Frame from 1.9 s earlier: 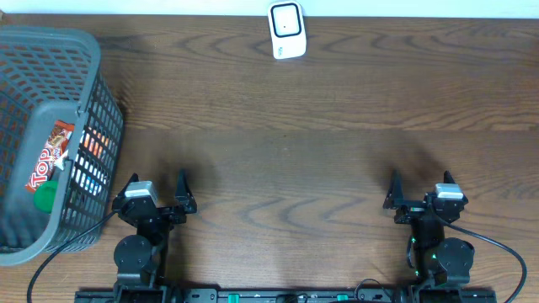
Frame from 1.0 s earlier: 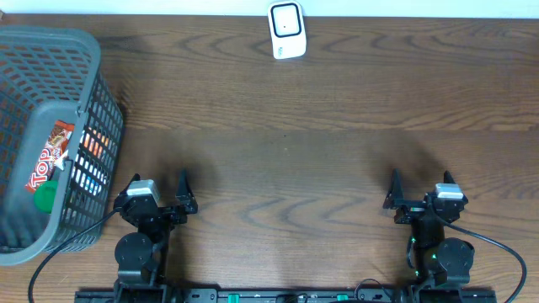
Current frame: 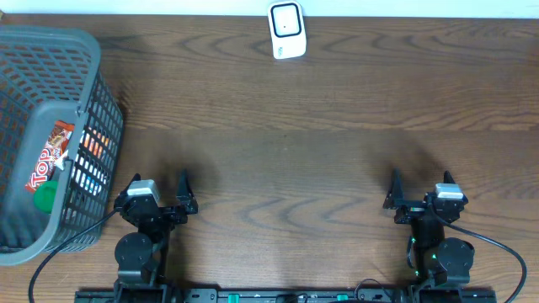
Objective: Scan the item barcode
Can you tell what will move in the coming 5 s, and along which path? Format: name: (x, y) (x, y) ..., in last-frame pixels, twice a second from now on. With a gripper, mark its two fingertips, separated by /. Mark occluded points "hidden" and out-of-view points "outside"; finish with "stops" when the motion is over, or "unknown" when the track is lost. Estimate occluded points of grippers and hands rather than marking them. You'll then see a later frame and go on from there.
robot's left gripper: (141, 176)/(184, 171) (142, 175)/(185, 171) (173, 171)/(214, 182) (163, 131)/(209, 139) (138, 99)/(183, 90) (8, 160)/(27, 107) (16, 208)/(24, 160) (39, 223)/(47, 180) (42, 223)/(49, 180) (46, 223)/(53, 182) (56, 226)/(64, 189)

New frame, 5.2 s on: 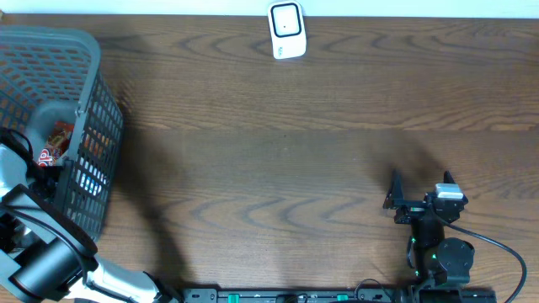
green-lidded jar: hidden hidden (53, 121) (142, 89) (247, 112) (265, 138) stops
robot's left gripper: (60, 219)/(66, 190) (66, 210)/(71, 182) (12, 130)/(8, 92) (154, 85)/(168, 53) (243, 119)/(268, 101) (252, 151)/(271, 133) (247, 142)/(275, 114) (11, 91)/(39, 34) (50, 182)/(66, 140) (79, 203)/(94, 166) (80, 199)/(95, 166)

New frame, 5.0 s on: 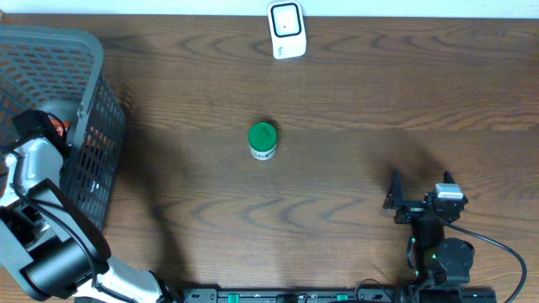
white and green box: (79, 175) (70, 181) (66, 186) (66, 187) (66, 187) (66, 187) (66, 187) (66, 187) (67, 186) stops
robot's left gripper: (80, 199)/(95, 166) (82, 194)/(92, 172) (23, 143)/(33, 113) (15, 144)/(27, 94) (65, 192)/(62, 149) (74, 200)/(62, 166) (71, 200)/(59, 167) (75, 203)/(66, 172) (73, 202)/(62, 172) (67, 197)/(61, 177) (64, 180)/(59, 156)

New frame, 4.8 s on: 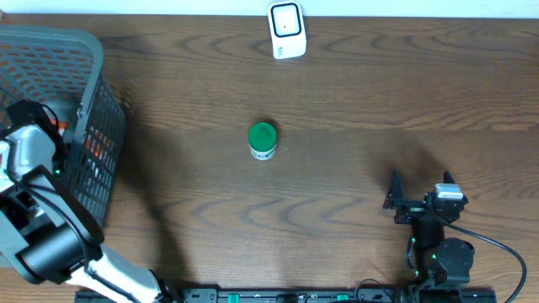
white and green box: (69, 183) (69, 183) (69, 183) hidden (74, 170) (52, 140) (21, 87) (129, 52) (295, 114) (307, 133) (319, 152)
red Top candy bar: (45, 155) (45, 155) (45, 155) (45, 153) (44, 147) (44, 143) (44, 143) hidden (44, 143) stops
robot's left gripper: (72, 194)/(67, 172) (38, 166)/(26, 126) (73, 190)/(65, 152) (79, 192)/(73, 164) (80, 184)/(77, 167) (54, 150)/(47, 131) (14, 90)/(3, 68) (155, 60)/(153, 39) (296, 119)/(308, 105) (314, 175)/(336, 160) (326, 122)/(363, 103)

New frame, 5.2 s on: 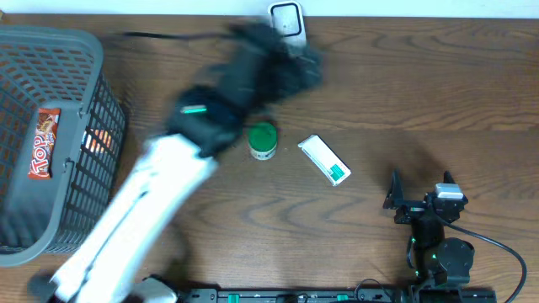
small orange packet: (98, 141) (98, 141) (98, 141) (98, 141) (98, 141) (98, 141) (106, 118) (114, 95) (136, 84) (202, 115) (213, 142)
robot's left gripper: (253, 69)/(297, 48) outside/(17, 73) (48, 153)/(55, 110) (78, 155)/(85, 118) (84, 158)/(91, 122) (94, 156)/(99, 130) (81, 157)/(85, 143) outside (140, 80)/(148, 59) (190, 124)/(198, 106) (204, 154)/(210, 137)

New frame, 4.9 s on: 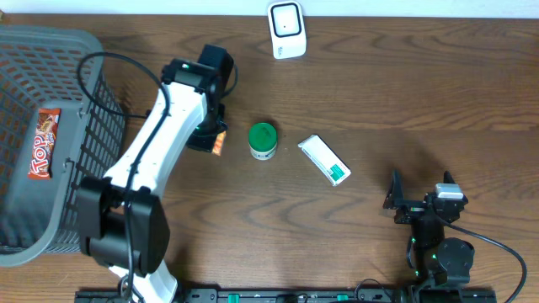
small orange packet: (211, 140) (224, 153) (227, 160) stops
robot's left gripper: (201, 149)/(206, 133) (221, 161)/(226, 144) (222, 172)/(230, 147) (219, 156)/(227, 123) (170, 117)/(186, 74) (93, 107)/(119, 59) outside/(27, 54) outside outside outside/(24, 122) (4, 149)/(41, 122)

